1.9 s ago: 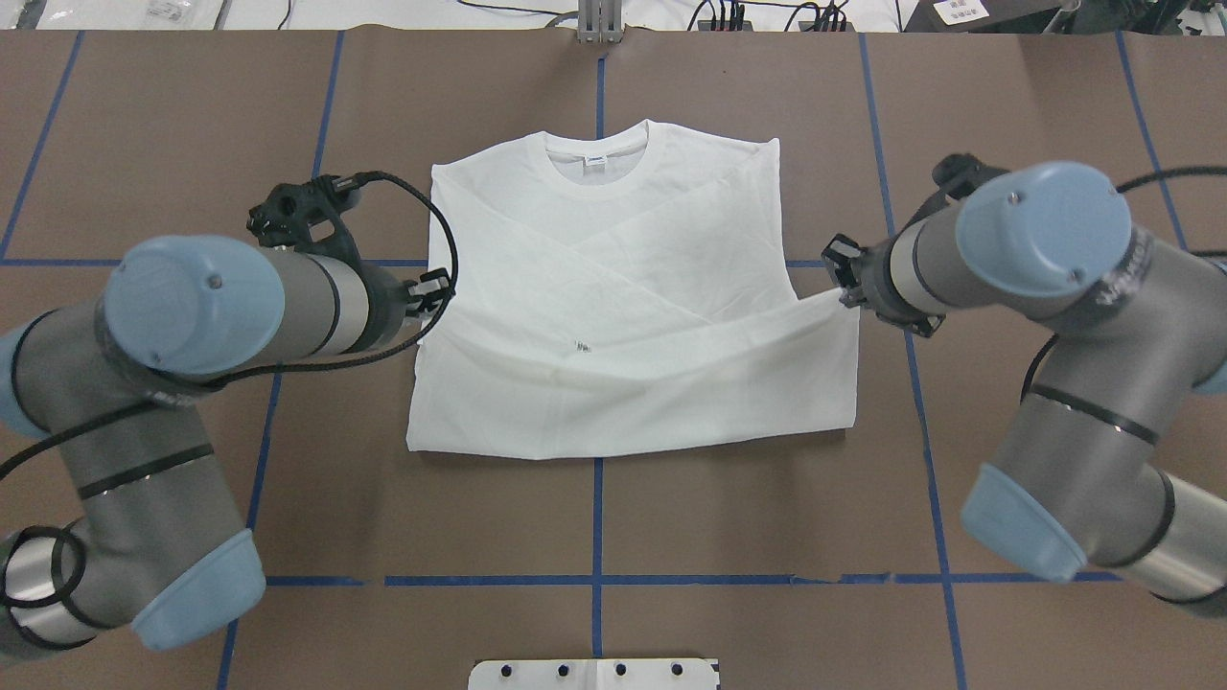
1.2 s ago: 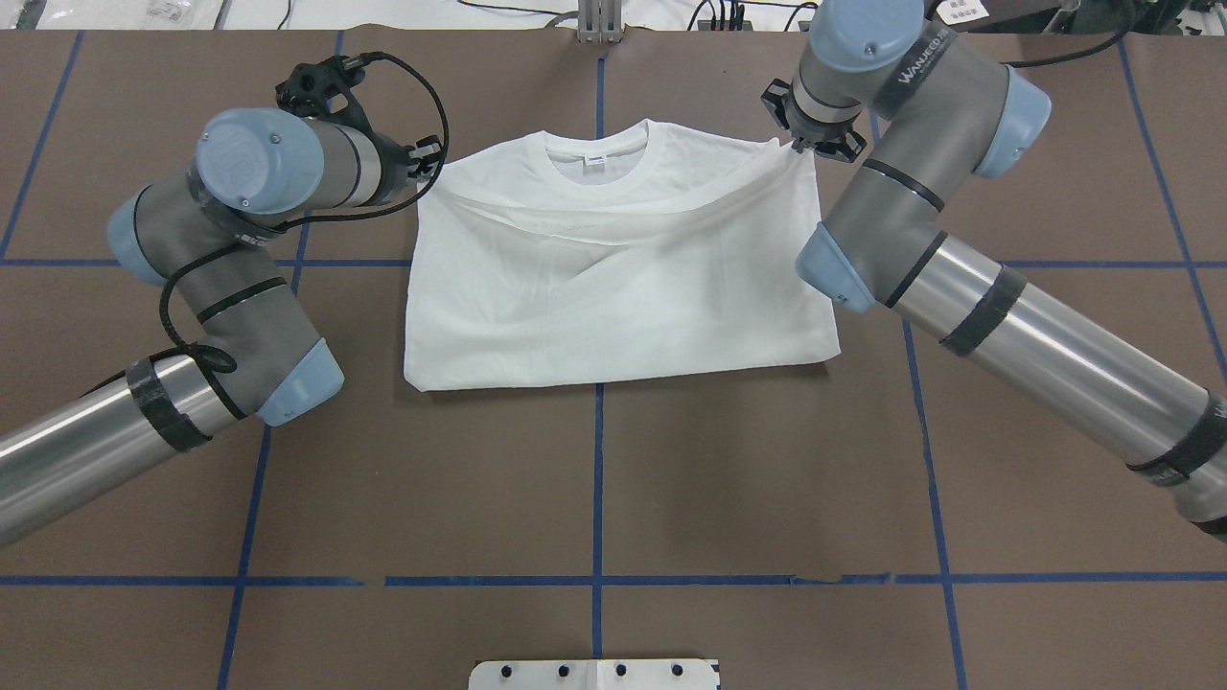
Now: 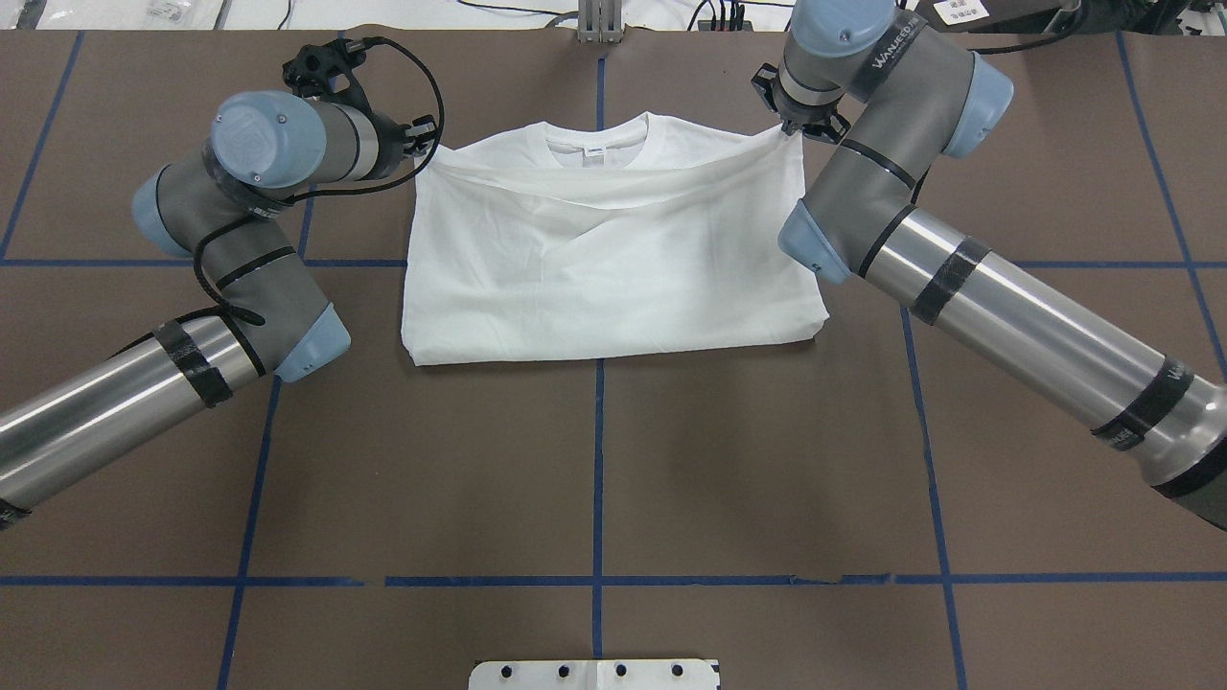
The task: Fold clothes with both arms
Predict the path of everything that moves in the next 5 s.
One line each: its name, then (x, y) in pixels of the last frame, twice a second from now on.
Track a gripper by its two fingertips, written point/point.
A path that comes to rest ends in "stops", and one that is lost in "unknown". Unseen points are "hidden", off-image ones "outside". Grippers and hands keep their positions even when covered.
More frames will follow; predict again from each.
white T-shirt: (610, 243) (605, 240) (602, 238) (602, 238) (602, 238) (603, 240) (605, 242) (624, 268) (674, 335) (725, 402) (759, 448)
robot's left gripper: (420, 147)/(420, 147) (404, 134)/(404, 134) (386, 143)/(409, 133) (379, 143)/(405, 133) (376, 139)/(405, 128) (373, 140)/(402, 129) (373, 141)/(402, 130) (382, 140)/(411, 128) (382, 176)/(415, 160) (392, 286)/(446, 249) (451, 421)/(508, 378)
robot's right gripper: (790, 128)/(791, 128) (793, 130)/(794, 130) (780, 110)/(804, 129) (792, 180)/(829, 213) (792, 263)/(832, 303) (782, 300)/(820, 339) (791, 323)/(800, 332) (832, 374)/(832, 374) (863, 560)/(863, 561) outside (828, 491)/(885, 544)

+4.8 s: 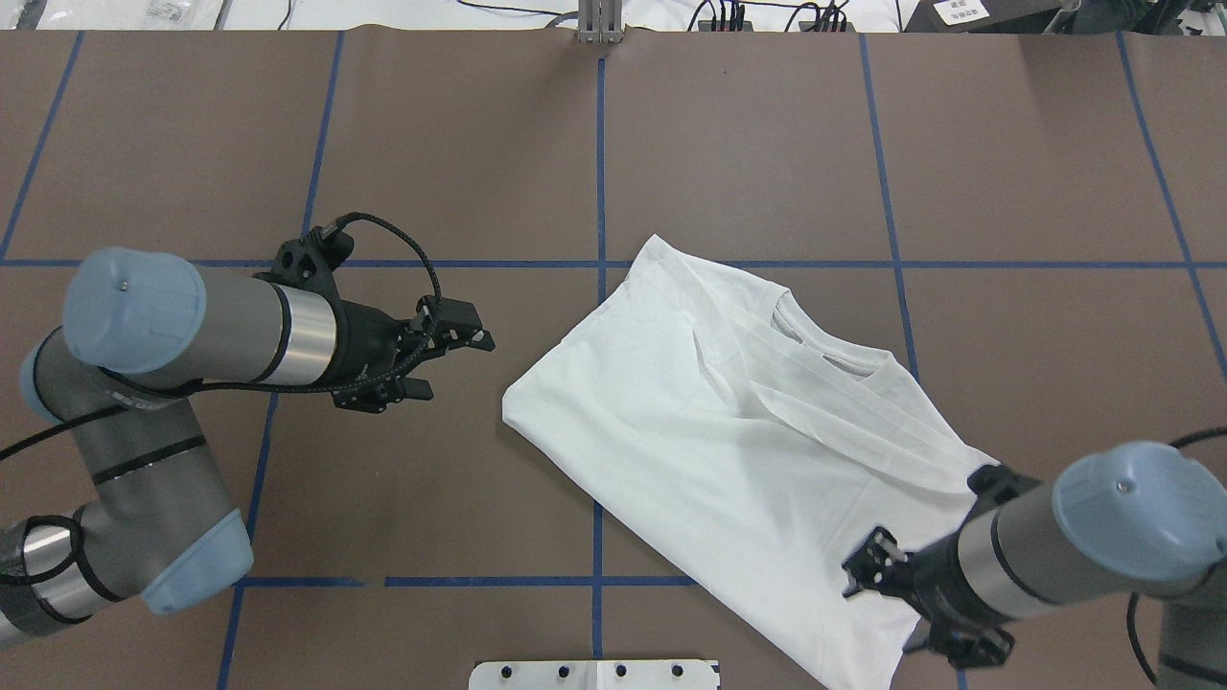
white T-shirt: (759, 448) (759, 448) (759, 448) (759, 448) (702, 419) (640, 361) (604, 316) (599, 311) stops
robot's left gripper: (433, 386)/(490, 342) (484, 447)/(540, 405) (497, 433)/(544, 400) (512, 421)/(544, 398) (502, 346)/(504, 345) (470, 183)/(471, 183) (499, 106)/(501, 106) (478, 113)/(513, 97) (446, 139)/(483, 123) (431, 147)/(469, 131) (428, 150)/(465, 133)
robot's right gripper: (851, 601)/(900, 646) (848, 323)/(910, 373) (877, 284)/(939, 332) (880, 286)/(941, 333) (880, 288)/(941, 335) (877, 287)/(938, 334) (840, 281)/(902, 328) (761, 305)/(825, 348) (686, 376)/(753, 409) (666, 416)/(717, 423) (667, 430)/(711, 421)

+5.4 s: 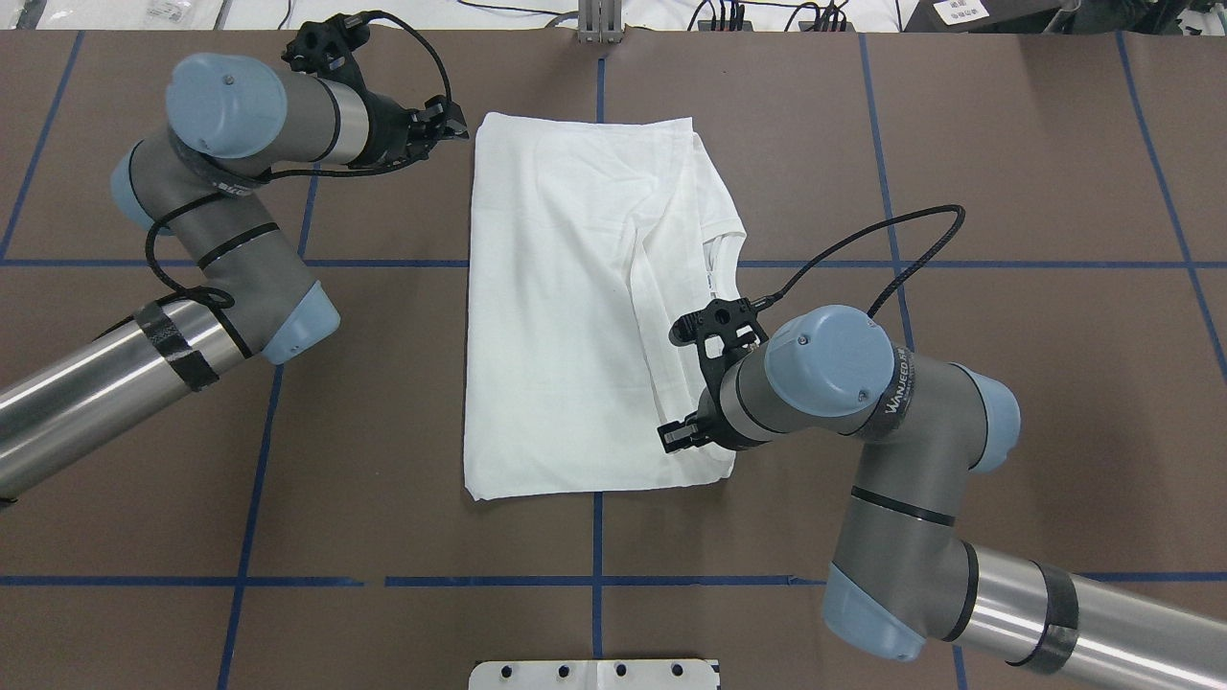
robot's right gripper: (675, 440)/(710, 428) (693, 441)/(693, 441) (719, 444)/(719, 444) (754, 455)/(756, 454) (724, 456)/(764, 458) (713, 412)/(771, 461) (704, 425)/(750, 485) (696, 427)/(741, 487) (699, 430)/(742, 486) (707, 445)/(724, 469) (707, 454)/(709, 456)

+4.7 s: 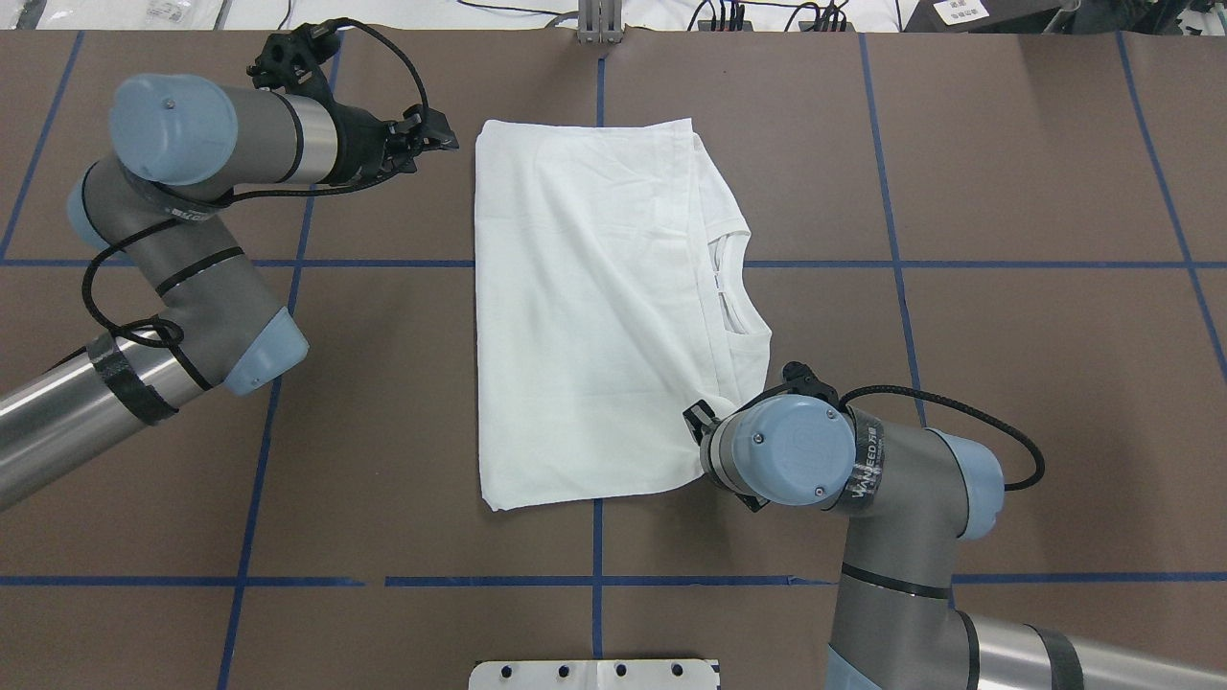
white T-shirt: (610, 314) (608, 315) (610, 318) (611, 322) (612, 322) (612, 322) (613, 327) (619, 354) (618, 412) (625, 394) (629, 363)
robot's left gripper: (416, 163)/(455, 142) (420, 170)/(458, 147) (440, 306)/(477, 278) (464, 457)/(503, 429) (470, 499)/(508, 473) (485, 517)/(507, 502) (501, 511)/(502, 510) (489, 529)/(490, 529) (485, 583)/(486, 582) (525, 485)/(526, 484) (518, 329)/(519, 328)
robot's right gripper: (710, 453)/(715, 459) (706, 454)/(707, 456) (709, 456)/(711, 459) (710, 462)/(712, 464) (710, 463)/(711, 465) (709, 464)/(710, 466) (709, 464)/(711, 467) (707, 510)/(708, 513) (709, 578)/(711, 581) (733, 501)/(735, 504) (729, 350)/(731, 353)

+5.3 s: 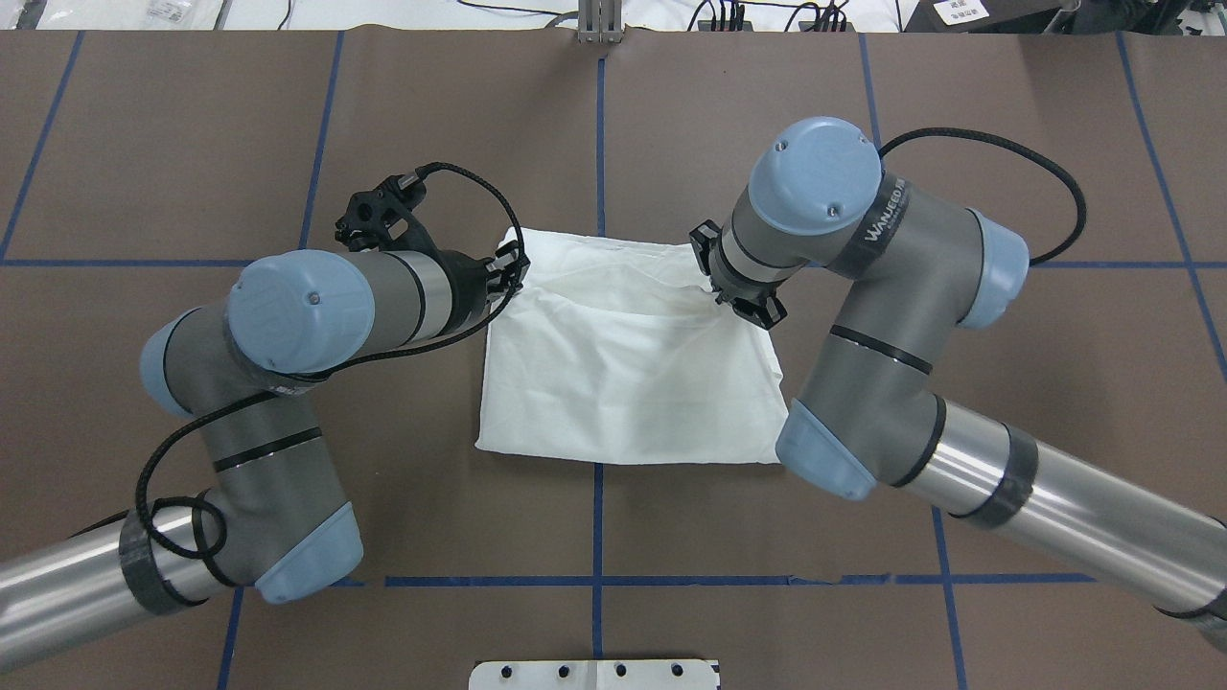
robot's left gripper: (514, 282)/(515, 282) (484, 218)/(500, 209) (445, 197)/(494, 173) (326, 182)/(380, 182) (68, 173)/(121, 199) outside outside outside outside outside outside
robot's right gripper: (718, 296)/(721, 299) (704, 202)/(730, 224) (771, 156)/(828, 193) (948, 172)/(1016, 194) (1179, 213)/outside outside outside outside outside outside outside

